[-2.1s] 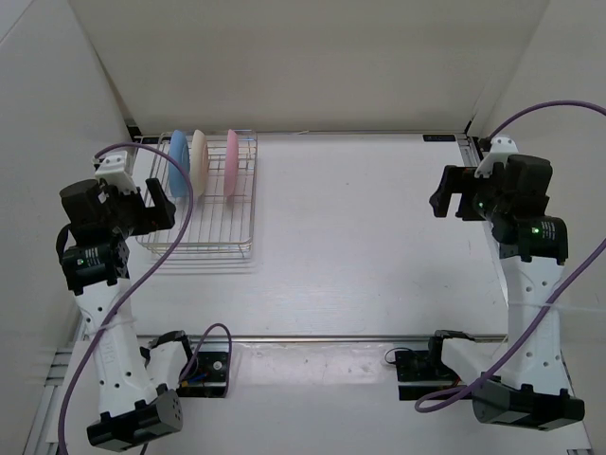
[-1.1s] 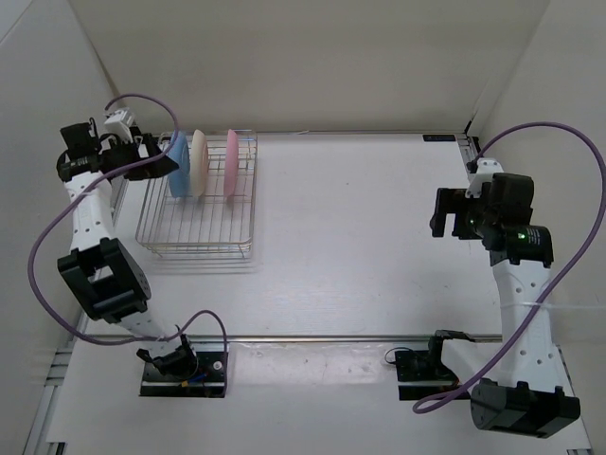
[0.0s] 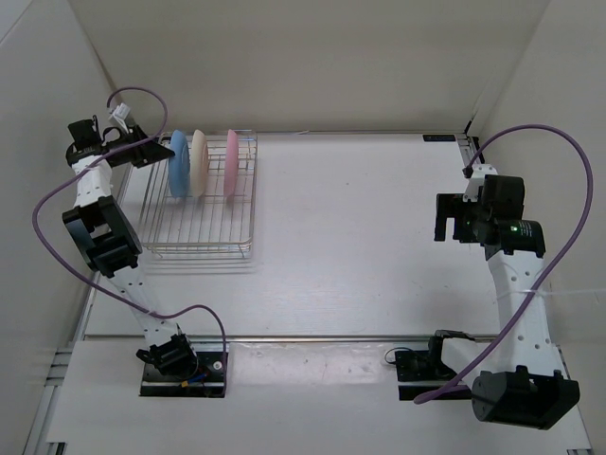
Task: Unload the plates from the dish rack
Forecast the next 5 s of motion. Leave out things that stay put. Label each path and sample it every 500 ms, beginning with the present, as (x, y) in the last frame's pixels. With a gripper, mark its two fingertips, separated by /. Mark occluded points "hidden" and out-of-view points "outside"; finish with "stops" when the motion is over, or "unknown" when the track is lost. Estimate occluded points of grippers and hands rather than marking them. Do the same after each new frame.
blue plate: (178, 164) (178, 162) (177, 158) (159, 126) (220, 131) (285, 179) (334, 214) (342, 206) (346, 209) (357, 209) (358, 196)
robot's left gripper: (170, 154)/(174, 153) (175, 153)/(175, 153) (173, 151)/(174, 151) (160, 120)/(160, 120) (248, 162)/(248, 162) (293, 213)/(293, 214) (329, 259)/(329, 259) (344, 248)/(344, 248) (345, 252)/(344, 253) (332, 228)/(332, 239) (246, 154)/(269, 183)
robot's right gripper: (438, 230)/(476, 230) (439, 230)/(477, 230) (438, 232)/(476, 232) (435, 233)/(472, 233) (427, 185)/(463, 177) (414, 171)/(447, 157) (379, 191)/(402, 175) (369, 199)/(377, 192) (377, 194)/(377, 194) (386, 191)/(386, 191) (392, 177)/(392, 177)

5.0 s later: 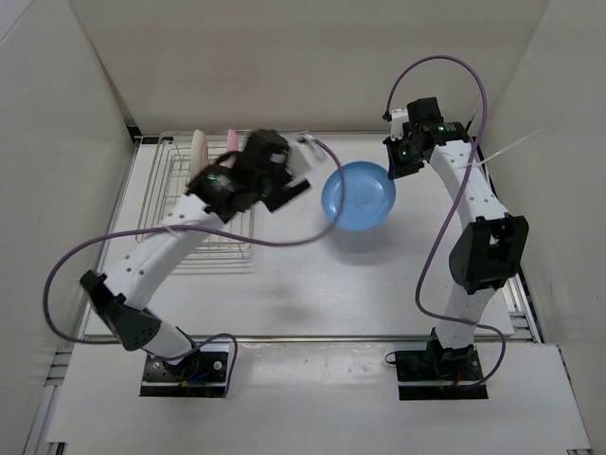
cream plate: (199, 163) (199, 163) (199, 163) (199, 163) (199, 163) (199, 163) (200, 162) (204, 139) (213, 100) (278, 184) (338, 197)
robot's left gripper: (259, 159)/(279, 190) (158, 160)/(194, 172) (157, 173)/(191, 178) (160, 167)/(184, 167) (176, 148)/(188, 148) (197, 156)/(201, 155) (200, 157)/(201, 157) (194, 150)/(195, 150) (220, 130)/(220, 130) (273, 240)/(273, 241) (334, 243)/(334, 244)
robot's right gripper: (391, 177)/(391, 177) (385, 194)/(385, 194) (377, 192)/(392, 192) (395, 168)/(419, 166) (404, 191)/(432, 184) (405, 196)/(434, 189) (406, 197)/(434, 190) (405, 201)/(433, 194) (407, 178)/(436, 170) (391, 177)/(417, 166) (360, 194)/(381, 176)

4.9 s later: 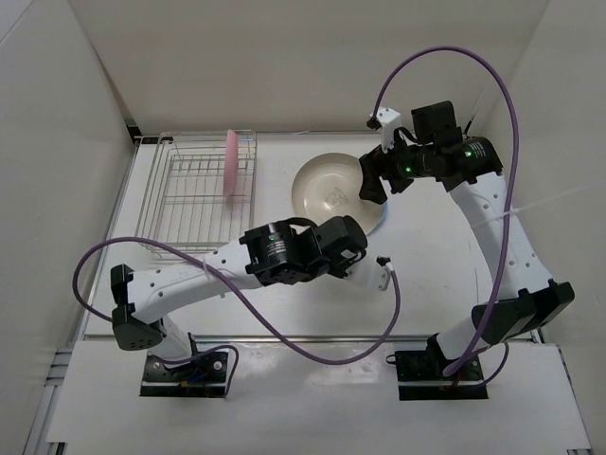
cream plate: (337, 195) (346, 206) (347, 200) (350, 195) (360, 197) (363, 178) (356, 184) (357, 190) (355, 198) (353, 200) (351, 203)
robot's left gripper: (331, 239)/(330, 240) (339, 247)/(339, 248) (335, 220)/(333, 232) (328, 204)/(327, 228) (291, 160)/(302, 197) (138, 160)/(178, 178) (156, 199)/(190, 205) (162, 187)/(192, 189) stops
robot's right gripper: (360, 195)/(381, 177) (369, 188)/(374, 184) (380, 181)/(380, 181) (385, 175)/(385, 175) (388, 172)/(388, 172) (395, 163)/(395, 163) (388, 172)/(388, 172) (389, 178)/(389, 178) (385, 188)/(385, 188) stops

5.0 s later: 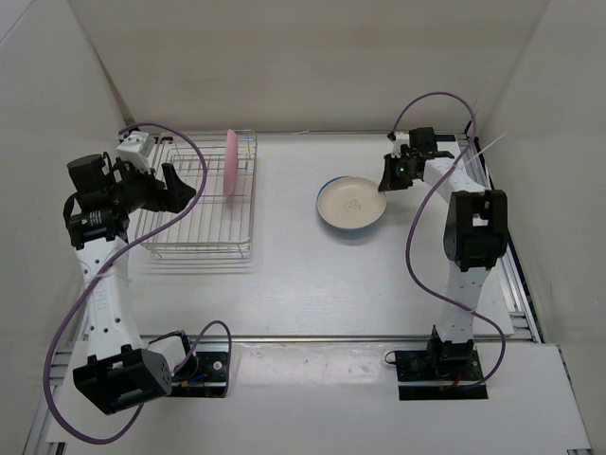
pink plate: (231, 163) (231, 163) (231, 163) (231, 163) (231, 163) (231, 163) (231, 163) (231, 163) (231, 162) (231, 154) (243, 150)
robot's left gripper: (166, 184)/(194, 190) (170, 189)/(197, 194) (171, 189)/(198, 195) (169, 189)/(195, 195) (172, 193)/(197, 199) (174, 189)/(198, 194) (197, 169)/(209, 173) (220, 157)/(230, 161) (232, 157)/(234, 158) (231, 159)/(232, 159) (225, 134)/(225, 134)
robot's right gripper: (381, 189)/(381, 189) (386, 182)/(386, 182) (383, 181)/(383, 181) (380, 182)/(380, 182) (376, 182)/(383, 182) (383, 175)/(399, 173) (409, 201)/(431, 192) (409, 207)/(432, 198) (410, 213)/(432, 204) stops

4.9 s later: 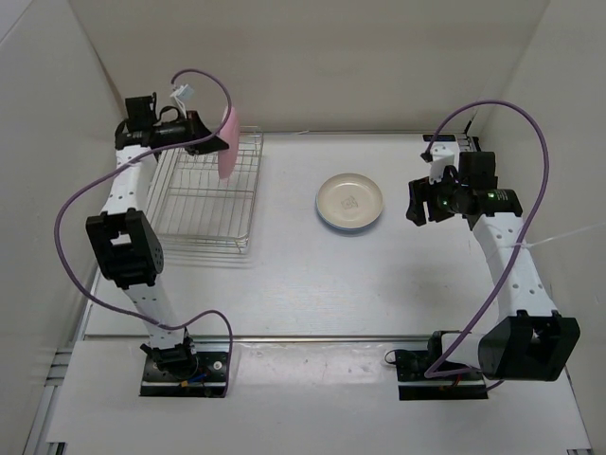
pink plate: (228, 143) (282, 169) (286, 204) (344, 216) (351, 217) (357, 205) (354, 196) (349, 186) (354, 188) (351, 189) (348, 192)
robot's left gripper: (228, 145)/(228, 145) (277, 206)/(277, 207) (274, 246)/(273, 247) (324, 255)/(323, 256) (334, 256)/(333, 257) (344, 217)/(330, 251) (147, 112)/(184, 137) (159, 171)/(191, 175) (168, 176)/(199, 182) (172, 176)/(203, 184) (175, 180)/(205, 189)
robot's right gripper: (408, 215)/(430, 207) (408, 179)/(429, 172) (380, 202)/(394, 188) (370, 196)/(385, 182) (377, 191)/(377, 191) (381, 187)/(381, 187) (382, 174)/(382, 174) (383, 171)/(383, 171) (385, 177)/(385, 177) (382, 177)/(382, 177) (378, 179)/(378, 179)

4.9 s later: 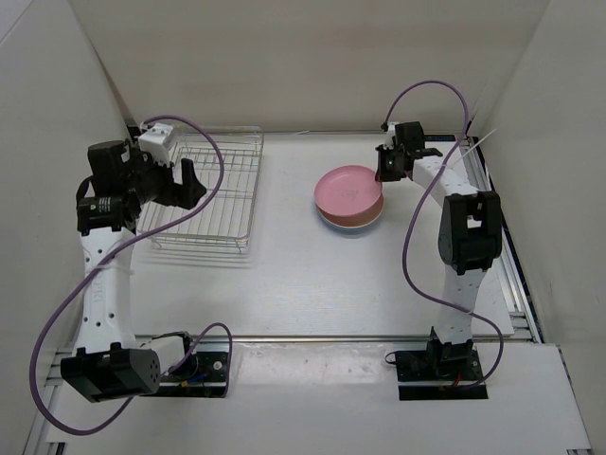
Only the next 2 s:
robot's left gripper: (175, 180)/(205, 189) (172, 182)/(202, 192) (159, 187)/(190, 190) (142, 190)/(172, 184) (139, 194)/(170, 187)
robot's right gripper: (378, 178)/(378, 178) (376, 181)/(382, 181) (388, 165)/(417, 163) (467, 175)/(506, 180) (468, 208)/(508, 213)

